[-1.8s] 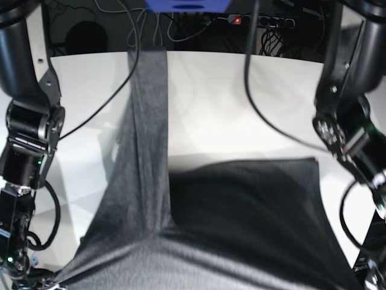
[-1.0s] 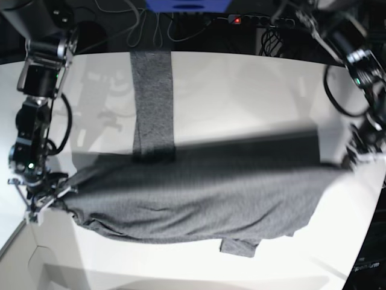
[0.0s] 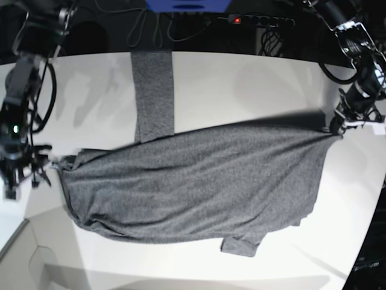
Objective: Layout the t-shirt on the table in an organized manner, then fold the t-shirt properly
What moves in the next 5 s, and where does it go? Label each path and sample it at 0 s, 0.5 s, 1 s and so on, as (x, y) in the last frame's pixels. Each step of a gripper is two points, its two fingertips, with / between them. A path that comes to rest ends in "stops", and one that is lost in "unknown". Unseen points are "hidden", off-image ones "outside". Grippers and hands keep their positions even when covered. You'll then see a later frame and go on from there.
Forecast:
grey long-sleeved t-shirt: (198, 173) (198, 173) (198, 173) (198, 173) (195, 172) (192, 170) (188, 168) (187, 165) (188, 164) (189, 162) (189, 161)
robot's left gripper: (335, 133)/(335, 133) (335, 137)/(335, 137) (335, 136)/(335, 137) (336, 136)/(336, 137) (337, 142)/(337, 142) (337, 144)/(337, 144) (338, 145)/(338, 146) (334, 142)/(333, 143) (333, 118)/(333, 119) (333, 121)/(333, 121) (335, 124)/(335, 124)
robot's right gripper: (38, 184)/(19, 181) (131, 127)/(110, 129) (155, 102)/(135, 105) (145, 77)/(143, 77) (133, 45)/(131, 46) (102, 30)/(101, 30) (45, 39)/(44, 39) (35, 37)/(33, 37) (43, 39)/(41, 39) (80, 19)/(79, 19) (126, 6)/(124, 7)

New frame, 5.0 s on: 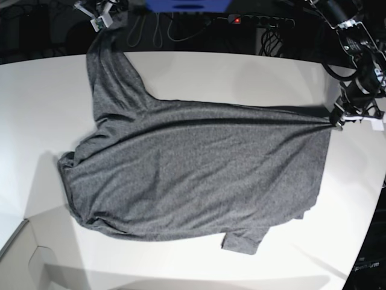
robot's right gripper: (126, 6)/(124, 7) (117, 7)/(104, 11) (84, 60)/(70, 62) (100, 117)/(86, 120) (102, 118)/(95, 120) (85, 123)/(84, 123) (131, 91)/(131, 92) (101, 106)/(87, 112) (92, 133)/(79, 135) (87, 136)/(76, 138) (58, 161)/(57, 161)

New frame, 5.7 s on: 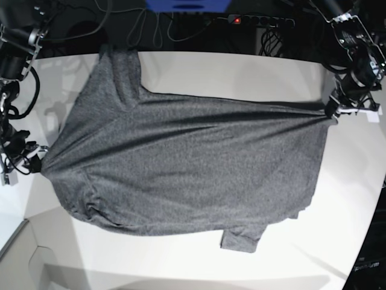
grey long-sleeved t-shirt: (184, 155) (184, 152) (185, 148) (185, 144) (185, 144) (185, 144) (185, 144) (185, 144) (178, 144) (175, 141) (174, 141)
robot's left gripper: (330, 117)/(330, 117) (328, 100)/(327, 101) (329, 90)/(324, 97) (355, 122)/(347, 131) (346, 188)/(338, 198) (312, 198)/(301, 206) (305, 196)/(294, 203) (302, 200)/(301, 200) (296, 205)/(296, 206) (281, 136)/(281, 136) (313, 148)/(299, 150)
robot's right gripper: (39, 169)/(38, 169) (39, 173)/(38, 173) (41, 156)/(40, 156) (44, 152)/(34, 152) (40, 169)/(28, 168) (58, 160)/(46, 160) (58, 160)/(46, 160) (59, 157)/(46, 157) (59, 157)/(46, 157) (60, 152)/(47, 152) (60, 152)/(47, 152)

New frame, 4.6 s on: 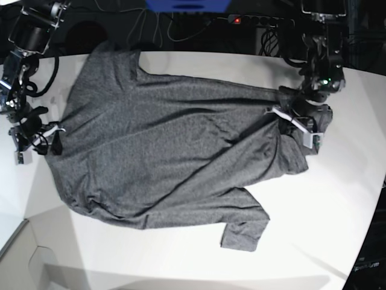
grey long-sleeved t-shirt: (174, 141) (174, 141) (174, 141) (174, 141) (176, 142) (179, 145) (183, 149) (186, 152) stops
robot's left gripper: (281, 132)/(280, 132) (324, 157)/(311, 162) (313, 168)/(302, 175) (299, 170)/(288, 175) (296, 172)/(295, 173) (314, 259)/(313, 259) (318, 275)/(317, 276) (326, 263)/(312, 273) (333, 160)/(320, 167) (351, 113)/(339, 121) (334, 118)/(321, 125)
robot's right gripper: (60, 152)/(47, 152) (60, 153)/(47, 153) (60, 152)/(47, 152) (60, 153)/(47, 153) (60, 153)/(47, 153) (60, 152)/(47, 152) (57, 149)/(44, 149) (57, 148)/(43, 150) (54, 143)/(41, 144) (55, 143)/(42, 143) (57, 143)/(44, 143)

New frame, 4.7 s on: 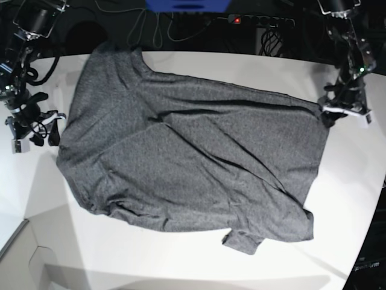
grey long-sleeved t-shirt: (187, 153) (187, 153) (191, 150) (202, 143) (205, 142) (206, 142) (206, 141) (208, 137) (209, 132) (208, 132) (205, 131)
robot's left gripper: (338, 116)/(326, 124) (329, 119)/(326, 121) (328, 104)/(327, 104) (347, 92)/(347, 93) (336, 78)/(326, 81) (358, 127)/(343, 133) (313, 148)/(299, 152) (332, 117)/(318, 122) (337, 119)/(323, 124) (338, 131)/(323, 136) (336, 130)/(322, 135)
robot's right gripper: (57, 143)/(44, 143) (57, 143)/(44, 143) (57, 143)/(43, 143) (59, 143)/(46, 144) (70, 150)/(57, 151) (96, 164)/(82, 168) (96, 150)/(83, 153) (92, 132)/(79, 136) (91, 135)/(77, 141) (80, 187)/(67, 190) (96, 183)/(83, 186)

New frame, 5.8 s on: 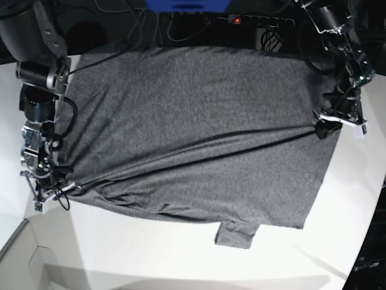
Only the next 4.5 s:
grey long-sleeved t-shirt: (200, 131) (204, 131) (207, 130) (207, 130) (207, 129) (212, 126) (216, 123) stops
robot's left gripper: (329, 125)/(317, 132) (325, 122)/(311, 128) (317, 164)/(302, 169) (270, 237)/(253, 242) (242, 213)/(225, 212) (263, 192)/(246, 191) (275, 176)/(258, 178) (260, 198)/(243, 200) (252, 198)/(240, 198) (245, 235)/(244, 236)
robot's right gripper: (57, 196)/(55, 196) (57, 202)/(47, 199) (109, 166)/(96, 167) (111, 142)/(99, 144) (111, 134)/(99, 135) (111, 140)/(98, 141) stops

